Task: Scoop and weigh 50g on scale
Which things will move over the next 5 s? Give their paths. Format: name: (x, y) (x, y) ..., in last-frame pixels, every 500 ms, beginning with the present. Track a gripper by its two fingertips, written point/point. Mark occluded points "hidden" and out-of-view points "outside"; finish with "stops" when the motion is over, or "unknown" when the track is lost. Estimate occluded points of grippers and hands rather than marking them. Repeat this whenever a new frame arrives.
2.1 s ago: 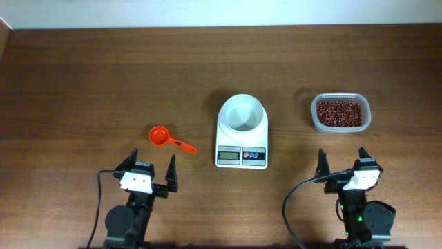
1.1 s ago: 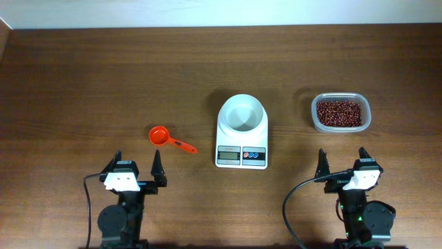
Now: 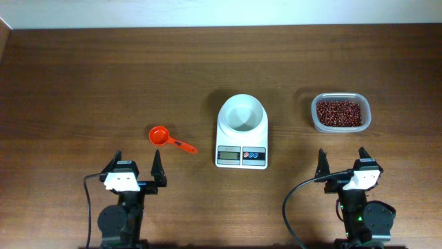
robot's left gripper: (121, 152)/(157, 151) (121, 152)/(157, 151) (121, 152)/(157, 151) (121, 151)/(158, 151) (116, 141)/(154, 140) (120, 142)/(158, 142) (126, 145)/(162, 144) (136, 145)/(164, 132) (148, 149)/(159, 135) (154, 147)/(159, 139) (155, 144)/(155, 143)

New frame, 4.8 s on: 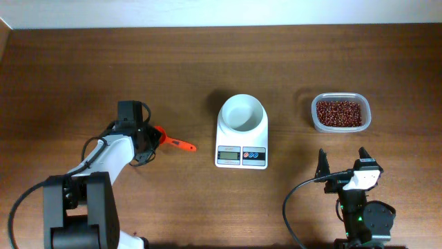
orange measuring scoop: (168, 139) (165, 135) (158, 145) (160, 155) (164, 166) (177, 169) (182, 169) (192, 168) (203, 167) stops
robot's left gripper: (154, 144)/(155, 143) (148, 136)/(149, 135) (140, 149)/(141, 148) (145, 164)/(145, 163) (148, 176)/(148, 176) (163, 178)/(163, 178) (169, 180)/(169, 179) (186, 174)/(186, 174) (187, 174)/(187, 174) (184, 173)/(184, 173) (187, 173)/(188, 173)
robot's right gripper: (322, 150)/(359, 148) (322, 150)/(359, 148) (322, 150)/(359, 148) (322, 150)/(359, 148) (322, 150)/(359, 148) (310, 154)/(343, 147) (286, 179)/(289, 172) (265, 193)/(266, 192) (253, 183)/(257, 188) (239, 180)/(244, 183) (222, 173)/(230, 177)

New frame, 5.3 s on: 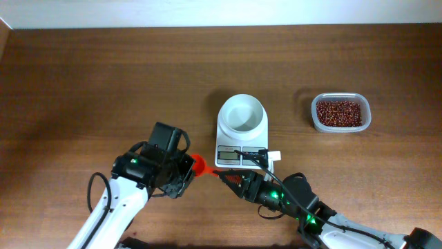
orange measuring scoop: (209, 169) (217, 174) (230, 166) (242, 158) (289, 133) (334, 107) (310, 110) (314, 138) (316, 158) stops
robot's left gripper: (193, 175)/(194, 175) (200, 179)/(201, 179) (201, 179)/(201, 179) (197, 184)/(206, 173) (191, 192)/(213, 164) (192, 190)/(213, 162) (193, 187)/(214, 159) (192, 185)/(213, 157) (234, 154)/(234, 154) (245, 156)/(245, 156) (248, 154)/(248, 154)
robot's right gripper: (221, 174)/(227, 177) (221, 178)/(224, 178) (221, 180)/(221, 180) (250, 163)/(250, 163) (322, 139)/(322, 139) (346, 117)/(346, 117) (321, 108)/(321, 108) (318, 152)/(318, 152) (319, 161)/(319, 161) stops

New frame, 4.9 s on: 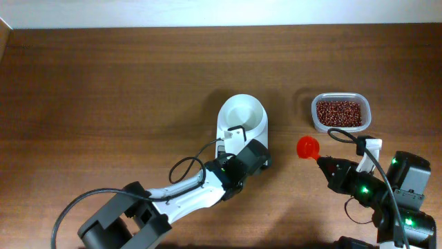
robot's left gripper: (248, 154)/(248, 154) (247, 154)/(247, 154) (247, 154)/(247, 154) (246, 152)/(246, 152) (241, 164)/(241, 164) (171, 161)/(208, 167) (179, 140)/(205, 170) (180, 145)/(202, 178) (174, 142)/(197, 173) stops

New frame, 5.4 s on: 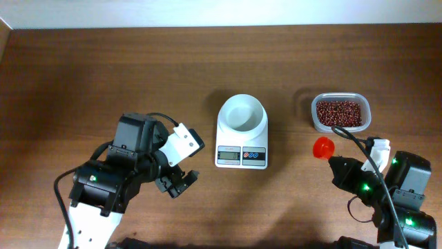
orange measuring scoop: (330, 156) (318, 160) (318, 154) (350, 148) (359, 149) (360, 148) (362, 147) (361, 128) (354, 111) (349, 118) (350, 115)
robot's right gripper: (331, 160)/(331, 160) (321, 165)/(321, 165) (321, 158)/(322, 158) (351, 154)/(351, 154) (357, 154)/(358, 154) (360, 148)/(360, 148) (361, 149)/(361, 149) (360, 127)/(360, 127) (354, 112)/(354, 112) (348, 116)/(348, 116) (349, 117)/(350, 117)

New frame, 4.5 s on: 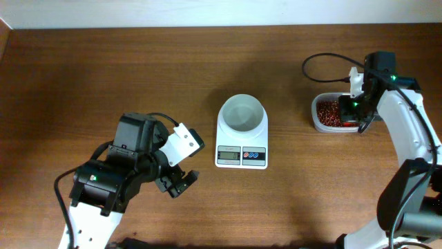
orange measuring scoop: (349, 118) (350, 115) (362, 114) (372, 113) (363, 112) (302, 105) (284, 103) (267, 101) (259, 101) (254, 102) (255, 102)
robot's right gripper: (348, 116)/(348, 116) (349, 117)/(350, 117) (360, 115)/(360, 115) (377, 116)/(377, 116) (369, 115)/(369, 115) (310, 107)/(310, 107) (272, 104)/(273, 104) (272, 100)/(272, 100) (261, 106)/(261, 106) (262, 104)/(262, 104) (262, 103)/(262, 102)

